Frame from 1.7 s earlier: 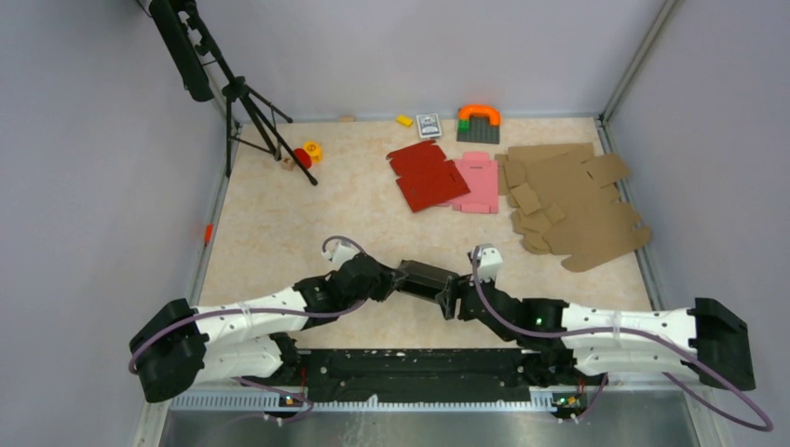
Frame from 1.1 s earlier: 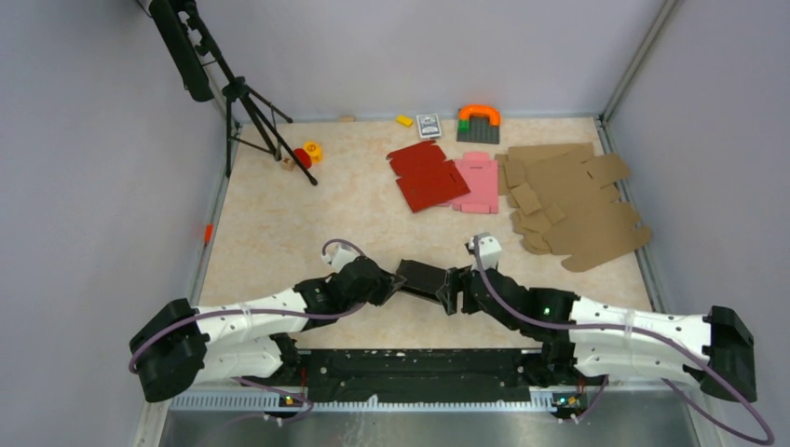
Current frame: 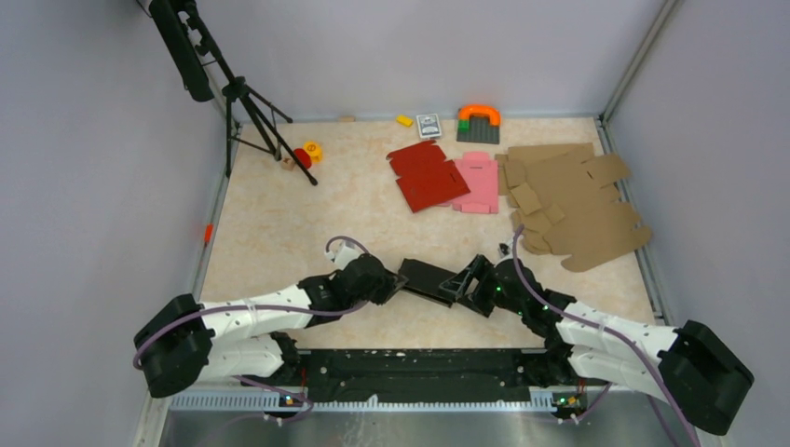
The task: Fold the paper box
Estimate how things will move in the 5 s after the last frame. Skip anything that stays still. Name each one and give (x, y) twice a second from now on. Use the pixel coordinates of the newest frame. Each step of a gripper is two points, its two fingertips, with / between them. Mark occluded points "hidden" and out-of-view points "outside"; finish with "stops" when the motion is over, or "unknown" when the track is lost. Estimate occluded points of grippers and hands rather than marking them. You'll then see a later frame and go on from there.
black paper box: (427, 283) (427, 283) (427, 283) (427, 283) (427, 283) (429, 283) (429, 284) (428, 289) (427, 294) (423, 298) (419, 302)
robot's left gripper: (405, 279)/(405, 279) (401, 281)/(411, 271) (374, 269)/(390, 262) (356, 285)/(378, 280) (382, 277)/(402, 276) (397, 280)/(409, 279) (395, 278)/(412, 278) (387, 280)/(395, 280) (375, 277)/(376, 277) (390, 269)/(397, 264) (380, 277)/(388, 269)

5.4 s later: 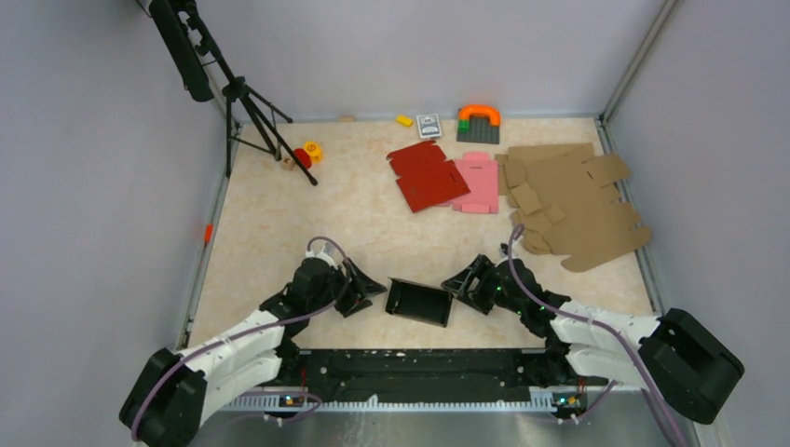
black paper box: (418, 303) (419, 303) (425, 304) (426, 305) (430, 302) (434, 297) (424, 274) (415, 252) (409, 233) stops
robot's left gripper: (372, 300)/(385, 288) (380, 304)/(392, 298) (389, 301)/(399, 297) (398, 299)/(401, 298) (401, 297)/(404, 298) (393, 294)/(396, 295) (386, 293)/(388, 293) (384, 257)/(385, 257) (385, 245)/(386, 245) (381, 242)/(394, 243) (359, 257)/(376, 253)
robot's right gripper: (443, 283)/(457, 295) (442, 284)/(456, 296) (441, 285)/(455, 297) (439, 287)/(452, 298) (443, 285)/(457, 298) (447, 290)/(462, 306) (442, 290)/(454, 307) (441, 245)/(454, 263) (453, 229)/(469, 230) (448, 227)/(465, 222) (446, 224)/(463, 219)

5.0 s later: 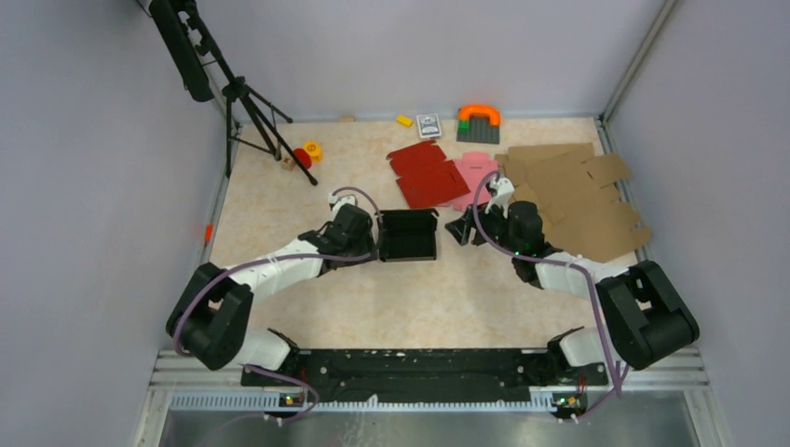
robot's left gripper: (359, 257)/(375, 253) (377, 255)/(387, 250) (383, 246)/(383, 246) (382, 245)/(382, 245) (382, 249)/(382, 249) (374, 257)/(389, 259) (355, 259)/(373, 256) (368, 259)/(376, 253) (382, 254)/(384, 252) (384, 248)/(384, 248) (382, 246)/(382, 246)
robot's right gripper: (446, 224)/(463, 219) (440, 230)/(457, 225) (428, 246)/(443, 242) (430, 244)/(447, 240) (431, 241)/(448, 238) (427, 243)/(438, 241) stops

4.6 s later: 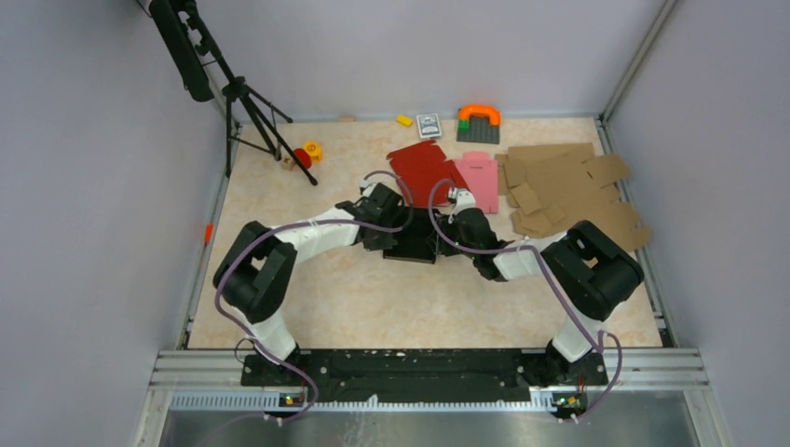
robot's left gripper: (384, 247)/(385, 247) (380, 247)/(381, 247) (377, 251)/(379, 251) (368, 253)/(378, 253) (371, 258)/(382, 257) (360, 263)/(378, 262) (347, 245)/(366, 244) (361, 232)/(374, 232) (366, 231)/(374, 231) (368, 234)/(376, 234) (364, 229)/(378, 231)
robot's right gripper: (428, 240)/(435, 239) (426, 241)/(433, 240) (424, 243)/(430, 242) (422, 246)/(427, 245) (422, 246)/(428, 245) (418, 246)/(434, 242) (426, 231)/(446, 221) (420, 222)/(433, 213) (420, 226)/(427, 222) (418, 228)/(428, 222) (424, 233)/(433, 227)

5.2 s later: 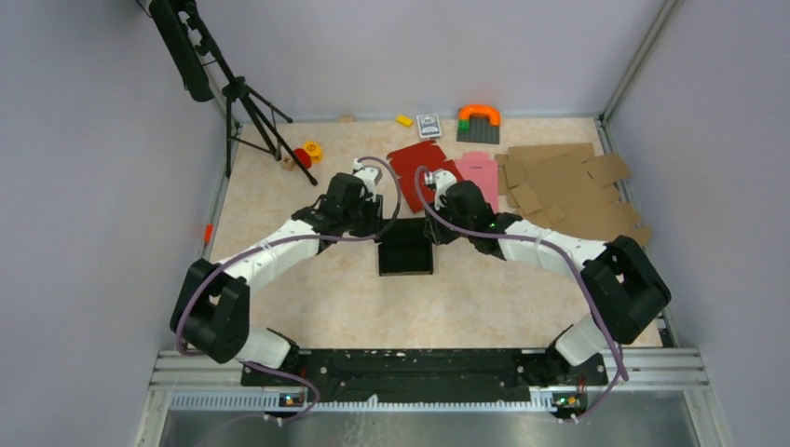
black paper box: (405, 246) (406, 245) (408, 246) (408, 243) (406, 249) (406, 256) (406, 260) (407, 260) (409, 258) stops
robot's left gripper: (375, 227)/(384, 228) (379, 231)/(381, 231) (382, 231)/(382, 231) (382, 228)/(382, 228) (383, 237)/(383, 237) (384, 246)/(384, 246) (385, 256)/(385, 256) stops
robot's right gripper: (425, 232)/(432, 228) (428, 227)/(428, 227) (428, 226)/(429, 226) (428, 220)/(428, 220) (429, 231)/(429, 230) (430, 238)/(431, 238) (432, 245)/(432, 245) (431, 254)/(442, 252) (427, 254)/(459, 252) (426, 233)/(444, 260) (425, 240)/(438, 273)

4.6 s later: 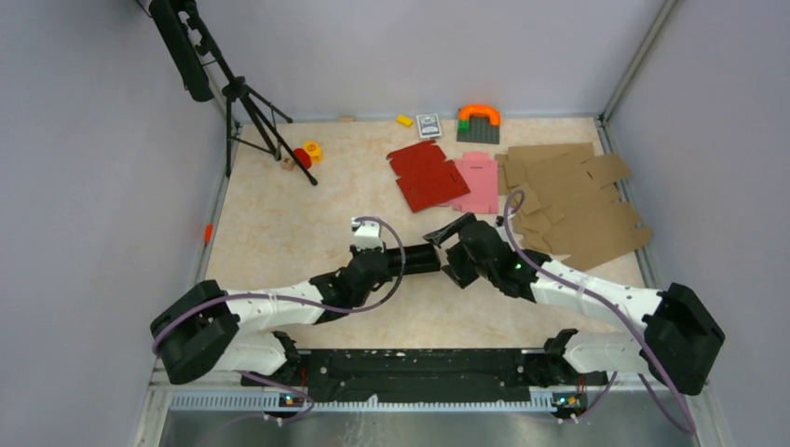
black paper box: (412, 261) (414, 261) (416, 262) (418, 261) (421, 259) (435, 261) (438, 264) (439, 265) (438, 266) (433, 264) (428, 261)
robot's left gripper: (387, 256)/(387, 256) (389, 256)/(389, 256) (391, 257)/(391, 257) (388, 261)/(396, 262) (382, 263)/(401, 268) (368, 266)/(398, 284) (398, 271)/(414, 307) (418, 256)/(431, 285) (427, 268)/(431, 277) (406, 255)/(411, 263) (408, 266)/(410, 274)
robot's right gripper: (427, 236)/(443, 265) (426, 241)/(437, 274) (423, 245)/(432, 276) (429, 252)/(432, 265) (432, 253)/(435, 264) (447, 253)/(452, 264) (456, 249)/(461, 260) (454, 254)/(460, 265) (455, 238)/(473, 270) (469, 226)/(496, 223) (445, 269)/(460, 249)

